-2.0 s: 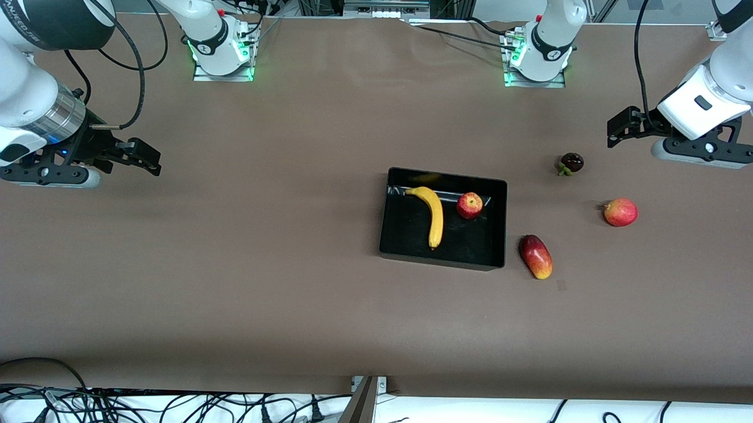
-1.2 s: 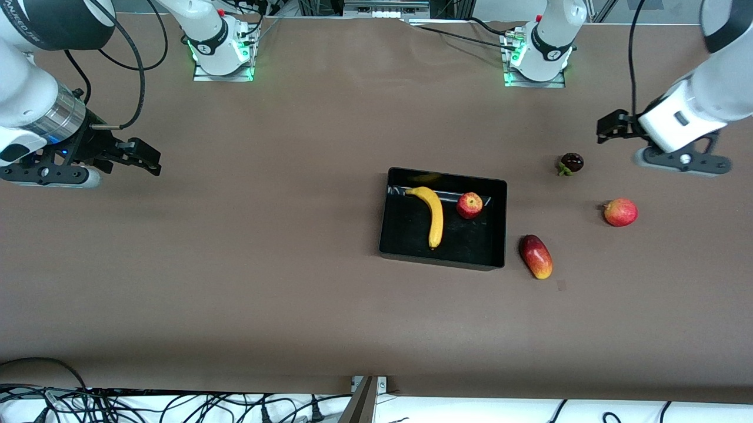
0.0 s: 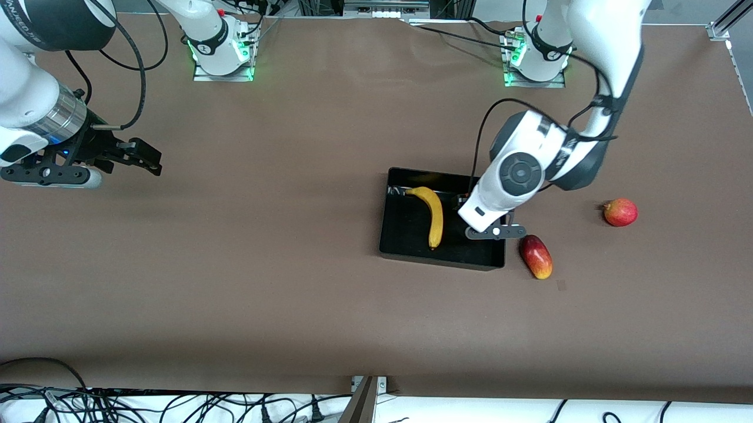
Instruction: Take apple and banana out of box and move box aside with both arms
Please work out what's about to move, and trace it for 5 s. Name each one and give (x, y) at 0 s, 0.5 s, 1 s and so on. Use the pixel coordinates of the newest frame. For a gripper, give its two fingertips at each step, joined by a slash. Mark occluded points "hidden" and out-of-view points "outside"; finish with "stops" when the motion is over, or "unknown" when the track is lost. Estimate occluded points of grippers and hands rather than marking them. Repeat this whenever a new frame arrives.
red apple: hidden (469, 206) hidden hidden hidden (542, 195) (540, 193) (540, 193) hidden (540, 193) (540, 193)
robot's left gripper: (463, 206)/(497, 205) (459, 215)/(490, 213) (449, 203)/(478, 202) (460, 202)/(484, 202) (523, 202)/(550, 205) (544, 196)/(567, 202) (529, 188)/(553, 195) (533, 191)/(566, 201) (452, 190)/(486, 199) (419, 203)/(450, 208) (422, 210)/(444, 214)

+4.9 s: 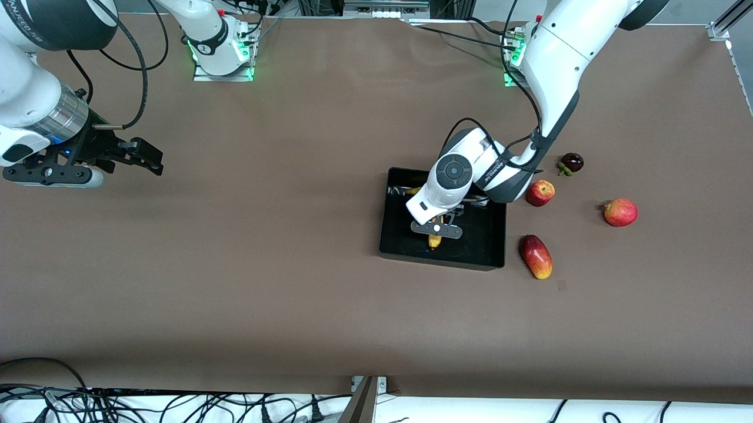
yellow banana: (432, 214) (430, 214) (453, 215) (536, 227) (599, 245) (580, 244) stops
robot's left gripper: (420, 210)/(446, 213) (428, 214)/(438, 216) (445, 216)/(457, 216) (532, 227)/(546, 227) (598, 248)/(610, 249) (579, 246)/(594, 248) (589, 238)/(624, 245) (619, 200)/(664, 209) (643, 170)/(694, 175) (635, 158)/(685, 162) (635, 155)/(684, 159)
robot's right gripper: (115, 170)/(159, 172) (115, 170)/(159, 172) (115, 170)/(159, 172) (117, 169)/(161, 171) (118, 170)/(162, 171) (146, 173)/(189, 171) (203, 171)/(243, 166) (312, 176)/(347, 179) (367, 179)/(398, 186) stops

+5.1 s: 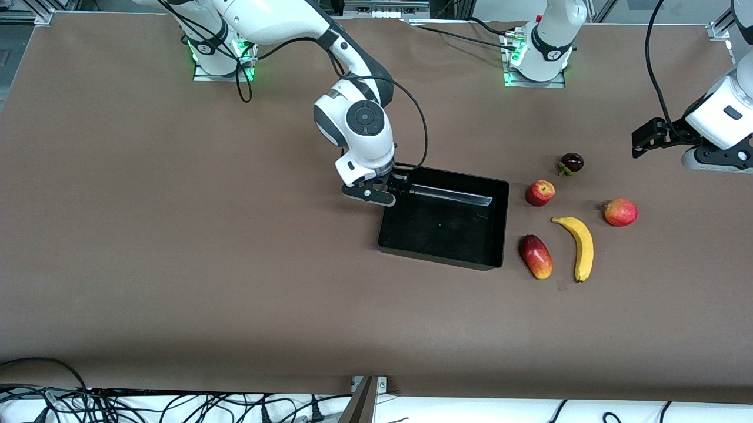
black plastic box: (444, 216) (444, 216) (444, 216) (444, 216) (444, 216) (443, 216) (433, 223) (380, 237) (297, 242) (241, 237) (235, 232)
robot's right gripper: (368, 184)/(398, 191) (367, 184)/(398, 191) (366, 185)/(397, 192) (365, 186)/(396, 193) (366, 188)/(395, 196) (368, 190)/(393, 196) (376, 197)/(382, 198) (323, 224)/(325, 224) (229, 230)/(231, 230) (177, 229)/(178, 229) (179, 224)/(181, 224)

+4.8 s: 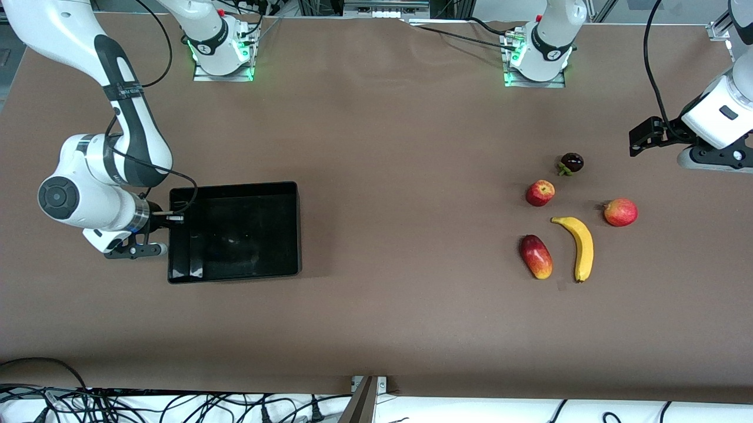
robot's right gripper: (177, 225)/(178, 225) (180, 224)/(181, 224) (169, 223)/(190, 222) (147, 224)/(182, 221) (129, 221)/(167, 218) (113, 215)/(153, 212) (98, 211)/(140, 208) (88, 209)/(131, 206) (64, 194)/(110, 192) stops

